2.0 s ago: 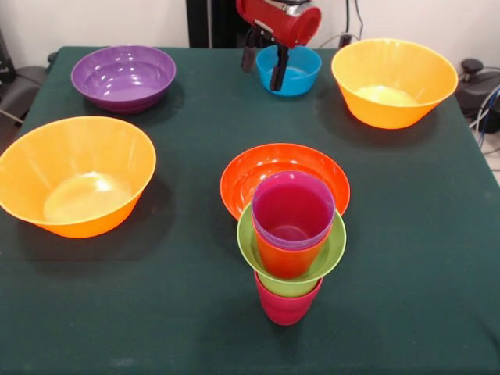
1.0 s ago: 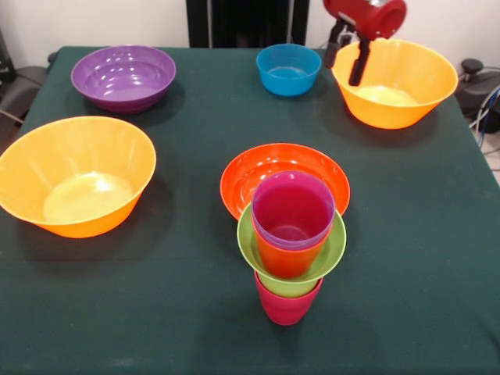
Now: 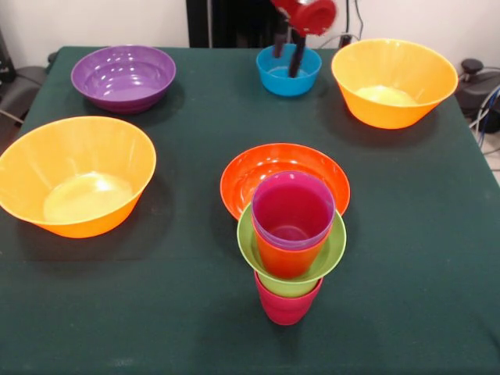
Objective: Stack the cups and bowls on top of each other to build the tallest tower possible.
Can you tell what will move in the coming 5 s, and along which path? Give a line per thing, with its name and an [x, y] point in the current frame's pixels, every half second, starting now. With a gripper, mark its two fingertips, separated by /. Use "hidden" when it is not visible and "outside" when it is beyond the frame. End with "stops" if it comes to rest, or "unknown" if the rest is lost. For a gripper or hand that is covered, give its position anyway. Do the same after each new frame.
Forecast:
gripper: [288, 74]/[277, 59] [253, 68]/[244, 54] [254, 70]/[242, 56] [233, 63]/[218, 51] [229, 52]/[212, 41] [256, 58]/[235, 48] [280, 66]/[256, 59] [280, 74]/[256, 68] [270, 71]/[246, 64] [274, 59]/[250, 53] [286, 54]/[262, 49]

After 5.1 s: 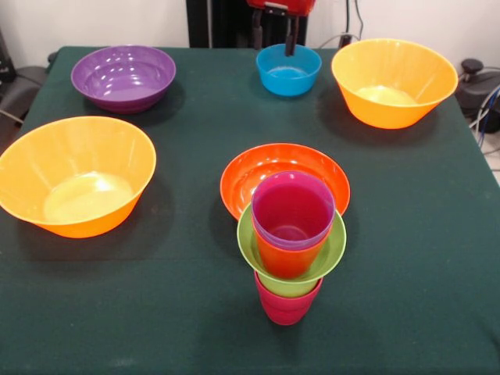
blue bowl: [289, 70] [289, 70] [289, 70] [289, 70] [289, 70] [287, 68] [267, 54] [267, 53] [268, 53] [275, 57] [278, 62]
gripper: [285, 54]/[260, 49] [287, 57]/[263, 52] [266, 57]/[243, 52] [256, 60]/[234, 55] [267, 69]/[246, 65] [264, 69]/[243, 65] [262, 73]/[242, 70] [261, 75]/[241, 72] stops

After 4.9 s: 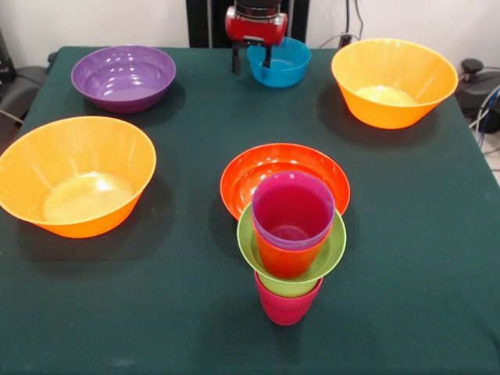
blue bowl: [279, 62] [274, 67] [281, 73] [285, 85] [290, 87] [290, 87] [288, 86] [279, 76] [279, 69] [281, 79] [290, 84]
gripper: [263, 77]/[242, 74] [262, 77]/[240, 73] [253, 77]/[253, 77] [259, 78]/[259, 78] [271, 80]/[249, 76] [270, 81]/[248, 77] [271, 81]/[250, 77] [270, 84]/[251, 81] [269, 84]/[252, 81] [261, 83]/[260, 83] [262, 82]/[256, 81]

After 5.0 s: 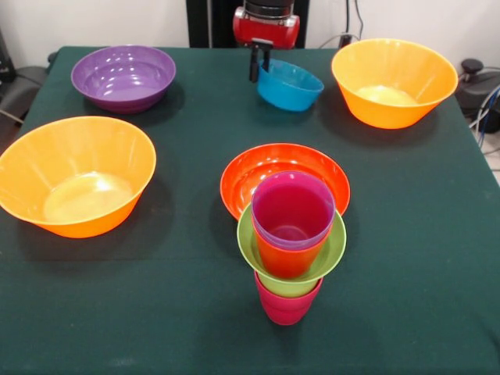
blue bowl: [290, 84] [284, 93] [284, 95] [284, 95] [284, 95] [288, 95] [288, 95] [290, 97] [284, 97] [278, 94] [287, 79]
gripper: [260, 82]/[260, 82] [269, 85]/[246, 80] [264, 85]/[242, 80] [268, 85]/[245, 81] [269, 86]/[250, 82] [260, 84]/[260, 84] [260, 84]/[260, 84] [260, 85]/[260, 85] [254, 81]/[254, 81] [245, 76]/[245, 76] [253, 57]/[253, 57]

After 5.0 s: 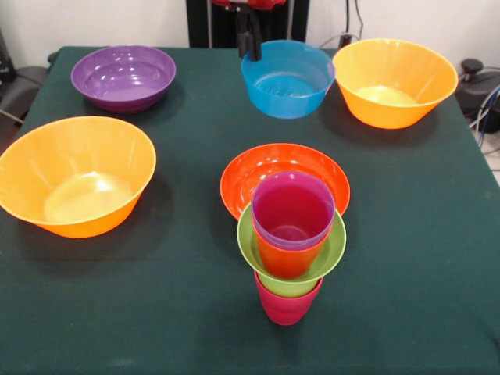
blue bowl: [287, 79] [312, 52] [322, 37] [319, 29] [344, 31] [354, 67] [338, 113] [309, 127] [294, 136] [284, 152] [285, 164]
gripper: [252, 58]/[252, 58] [274, 29]/[274, 29] [278, 12]/[278, 12] outside outside [297, 27]/[297, 27] [270, 78]/[270, 78] [245, 87]/[245, 87] [231, 97]/[231, 97] [223, 112]/[223, 112] [224, 124]/[224, 124]

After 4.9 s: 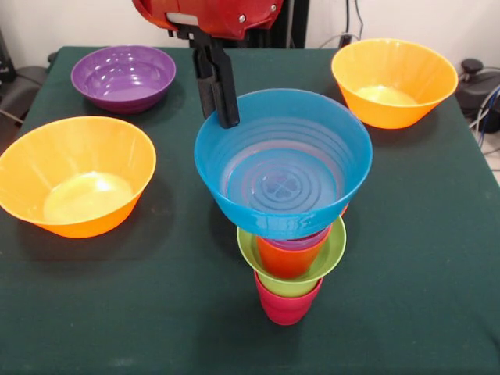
blue bowl: [283, 162] [297, 168] [315, 173] [320, 180] [316, 189] [313, 192] [311, 192] [310, 191] [308, 186] [304, 183] [298, 183]
gripper: [223, 119]/[223, 119] [230, 127]/[230, 127] [246, 131]/[246, 131] [259, 142]/[259, 142] [258, 154]/[258, 154] [256, 155]/[256, 155] [254, 156]/[254, 156] [253, 155]/[253, 155] [251, 151]/[251, 151] [246, 145]/[246, 145] [244, 146]/[244, 146]

